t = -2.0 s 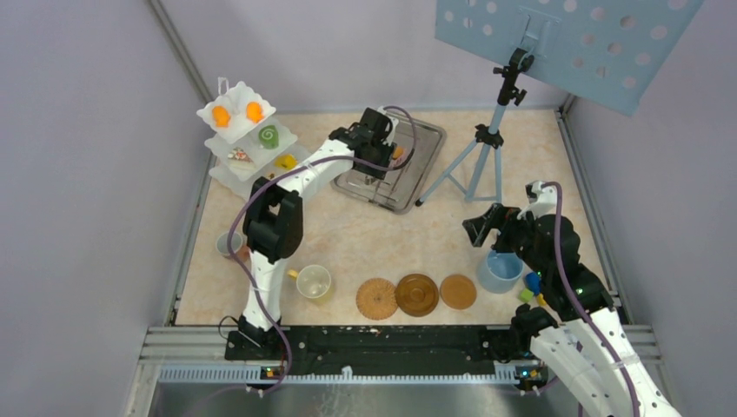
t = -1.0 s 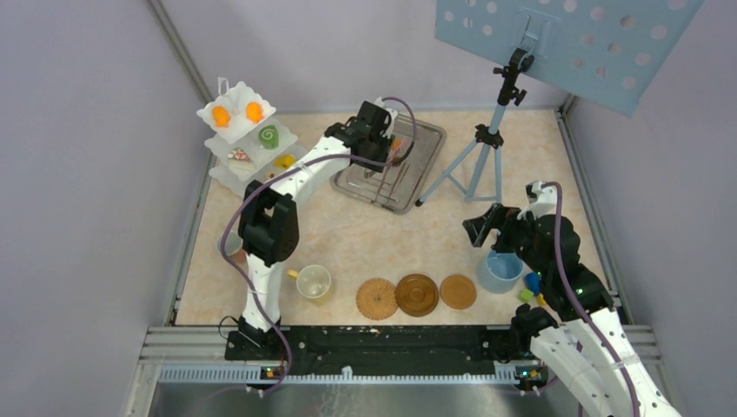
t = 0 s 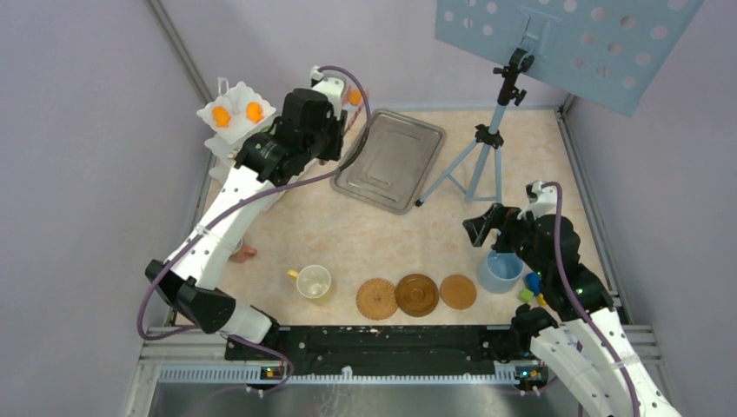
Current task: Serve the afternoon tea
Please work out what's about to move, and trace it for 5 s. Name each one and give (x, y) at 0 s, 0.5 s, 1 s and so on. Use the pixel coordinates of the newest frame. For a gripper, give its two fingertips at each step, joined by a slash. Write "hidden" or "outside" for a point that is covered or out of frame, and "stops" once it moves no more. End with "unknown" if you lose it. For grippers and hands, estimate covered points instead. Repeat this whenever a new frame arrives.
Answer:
round orange pastry: (355, 98) hidden hidden hidden hidden hidden hidden hidden (245, 123) stops
pink-tipped tongs: (344, 124) (301, 115) (274, 109) hidden hidden hidden (276, 132) (308, 226) (340, 229) stops
robot's left gripper: (328, 140)/(341, 143) (288, 132)/(303, 134) (246, 144)/(261, 143) (238, 165)/(252, 164) (238, 163)/(252, 162) (236, 160)/(256, 157) (245, 146)/(266, 143) (269, 144)/(287, 144) (303, 176)/(325, 178) (332, 206)/(358, 210) (360, 202)/(384, 214)

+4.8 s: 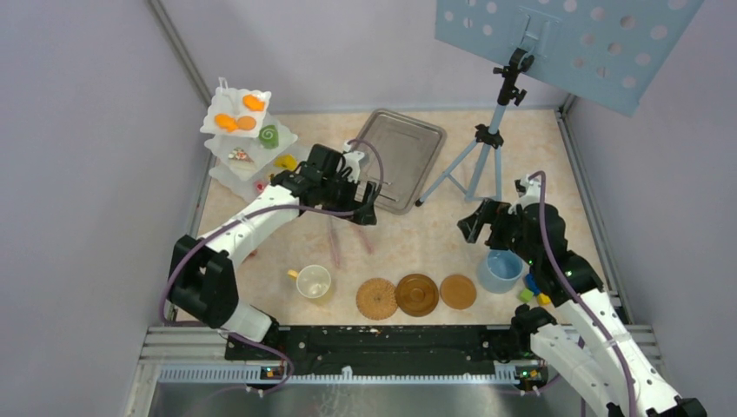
pink-tipped tongs: (342, 229) (342, 229) (342, 229) (342, 229) (342, 229) (335, 229) (334, 228) (334, 227) (339, 220) (372, 228) (406, 256)
robot's left gripper: (351, 213)/(375, 221) (361, 190)/(386, 203) (352, 194)/(377, 210) (365, 203)/(387, 220) (331, 186)/(361, 199) (293, 174)/(330, 180) (288, 173)/(325, 177) (280, 172)/(318, 174) (271, 173)/(309, 173) (300, 173)/(336, 181) (373, 225)/(381, 256)
robot's right gripper: (460, 222)/(490, 225) (458, 217)/(489, 224) (464, 210)/(496, 222) (433, 224)/(463, 227) (390, 251)/(420, 248) (358, 247)/(383, 241) (337, 227)/(363, 224) (336, 226)/(353, 222) (343, 222)/(343, 222) (367, 203)/(368, 202) (397, 245)/(397, 244)

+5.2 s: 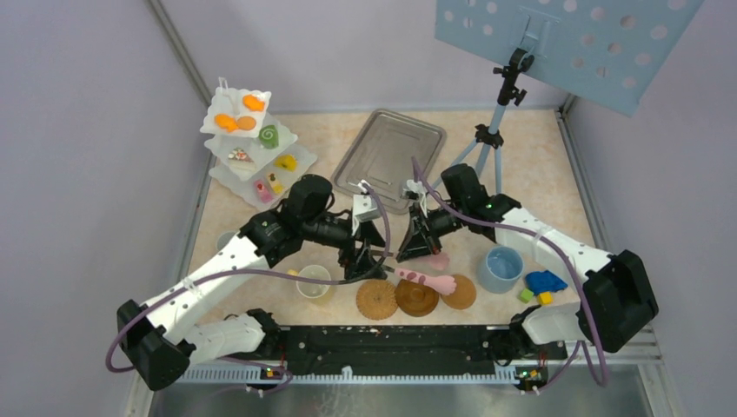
pink-tipped tongs: (413, 270) (413, 267) (412, 265) (400, 253) (367, 214) (383, 191) stops
woven tan coaster: (377, 298) (377, 298) (377, 298) (377, 298) (377, 298) (377, 298) (377, 298) (375, 298) (364, 283) (343, 238) (330, 213)
robot's left gripper: (385, 246)/(387, 275) (389, 267)/(388, 282) (388, 278)/(388, 278) (384, 267)/(384, 267) (370, 215)/(370, 215) (393, 199)/(393, 199) (374, 192)/(392, 198) (287, 173)/(325, 175) (265, 185)/(304, 186) (263, 188)/(302, 188) (259, 188)/(298, 188)
robot's right gripper: (396, 258)/(396, 257) (394, 266)/(394, 265) (394, 266)/(393, 265) (402, 229)/(419, 208) (453, 193)/(487, 188) (460, 208)/(491, 203) (431, 240)/(458, 235) (381, 298)/(392, 290) (367, 289)/(374, 285) (340, 227)/(348, 225) (323, 208)/(333, 206)

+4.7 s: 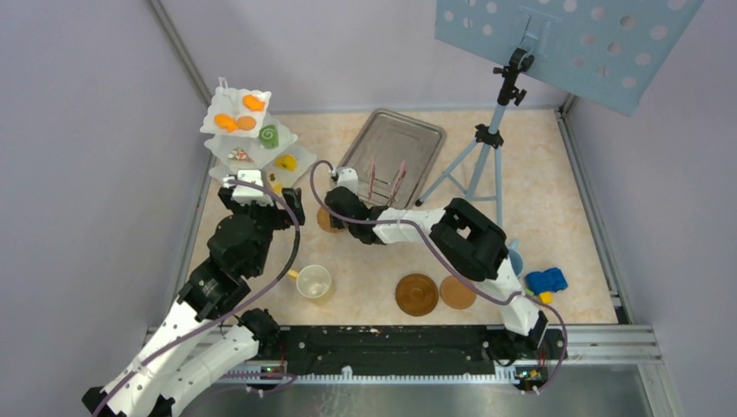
yellow mug: (313, 283) (313, 283) (313, 283) (313, 283) (313, 283) (315, 283) hidden (332, 199) (330, 198) stops
robot's left gripper: (260, 188)/(299, 189) (260, 188)/(298, 188) (261, 192)/(299, 190) (297, 244)/(329, 245) (306, 279)/(328, 280) (325, 286)/(339, 289) (331, 281)/(333, 281) (340, 217)/(341, 217) (344, 205)/(345, 206) stops
robot's right gripper: (331, 214)/(340, 212) (320, 207)/(332, 204) (342, 197)/(363, 188) (405, 234)/(428, 223) (423, 232)/(446, 220) (424, 235)/(448, 223) (427, 235)/(451, 224) (428, 237)/(453, 226) stops

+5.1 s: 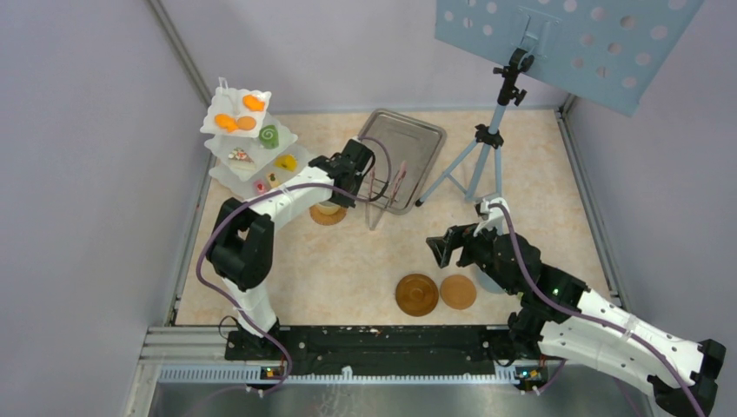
dark brown saucer: (417, 295) (417, 295) (408, 292) (397, 289) (377, 282) (362, 277) (363, 275) (351, 264) (339, 252) (324, 243) (308, 238)
robot's left gripper: (340, 202)/(341, 203) (334, 199)/(343, 202) (321, 183)/(346, 190) (314, 173)/(344, 182) (305, 177)/(338, 186) (298, 220)/(330, 225) (360, 285)/(374, 289) (366, 277)/(371, 278) (344, 247)/(344, 247) (319, 241)/(319, 241) (301, 237)/(301, 237)
robot's right gripper: (429, 237)/(457, 226) (428, 239)/(456, 228) (424, 248)/(454, 239) (405, 304)/(428, 293) (353, 286)/(372, 278) (347, 268)/(371, 256) (418, 252)/(444, 247) (429, 253)/(455, 249) stops

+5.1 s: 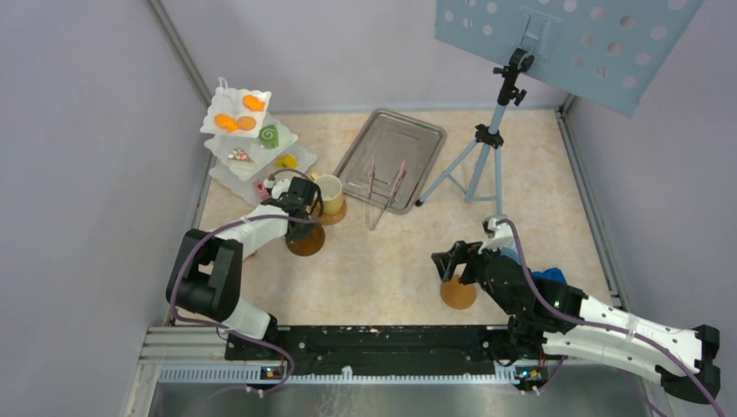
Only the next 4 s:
light blue mug: (501, 270) (501, 270) hidden (499, 270) (466, 268) (436, 272) (425, 291) (414, 310) (409, 319)
robot's left gripper: (300, 236)/(300, 236) (291, 229)/(304, 223) (297, 196)/(327, 194) (309, 205)/(336, 209) (306, 208)/(334, 215) (331, 216)/(349, 231) (369, 268)/(369, 289) (389, 294)/(390, 313) (393, 314)/(393, 318)
robot's right gripper: (434, 253)/(461, 249) (434, 255)/(464, 249) (462, 254)/(497, 261) (475, 251)/(500, 260) (481, 255)/(482, 256) (414, 286)/(415, 284) (414, 322)/(413, 320) (417, 327)/(416, 326) (421, 327)/(420, 325)

